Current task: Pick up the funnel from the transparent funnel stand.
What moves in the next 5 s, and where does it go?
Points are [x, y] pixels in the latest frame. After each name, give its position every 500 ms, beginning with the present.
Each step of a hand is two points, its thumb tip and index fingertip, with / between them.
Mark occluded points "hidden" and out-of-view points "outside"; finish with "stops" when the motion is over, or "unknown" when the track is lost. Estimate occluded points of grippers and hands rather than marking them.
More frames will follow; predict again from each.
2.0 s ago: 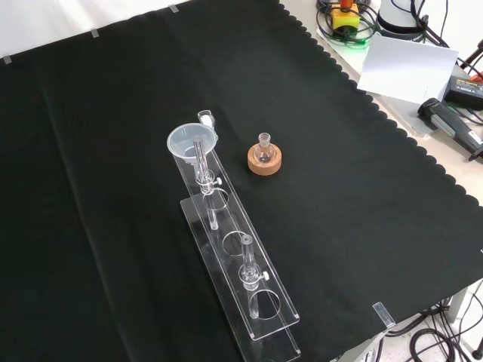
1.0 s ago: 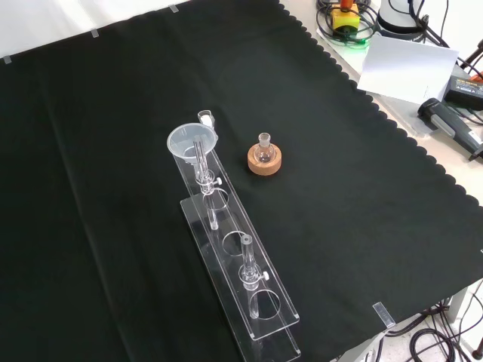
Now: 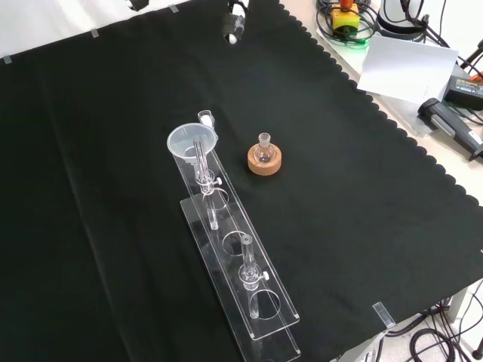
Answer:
five-fingered robot hand: [232, 41]/[136, 9] [236, 51]/[141, 18] [232, 70]/[138, 42] [224, 82]/[133, 57] [228, 103]/[139, 85] [226, 115]/[140, 101] [229, 127]/[143, 116] [231, 136]/[146, 128] [232, 143]/[149, 136] [231, 145]/[149, 138] [229, 146]/[148, 141]

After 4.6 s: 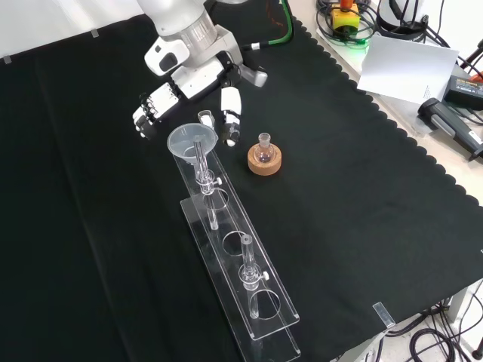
five-fingered robot hand: [230, 146]/[149, 139] [228, 146]/[147, 142] [226, 148]/[145, 146] [221, 152]/[141, 150] [217, 155]/[137, 155] [227, 154]/[151, 153] [212, 150]/[146, 148] [215, 151]/[150, 149] [218, 152]/[154, 149] stops

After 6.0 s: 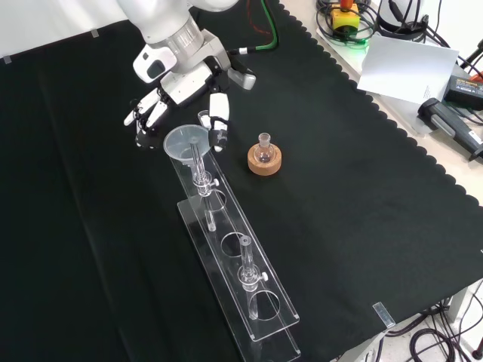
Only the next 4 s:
translucent plastic funnel: [189, 147] [188, 147] [188, 146] [188, 146] [188, 143] [188, 133] [184, 117] [181, 104] [180, 100]
five-fingered robot hand: [217, 151]/[154, 147] [218, 154]/[155, 150] [218, 156]/[156, 153] [219, 158]/[160, 154] [218, 155]/[160, 150] [218, 144]/[159, 136] [215, 128]/[154, 118] [214, 114]/[149, 103] [214, 110]/[149, 99]

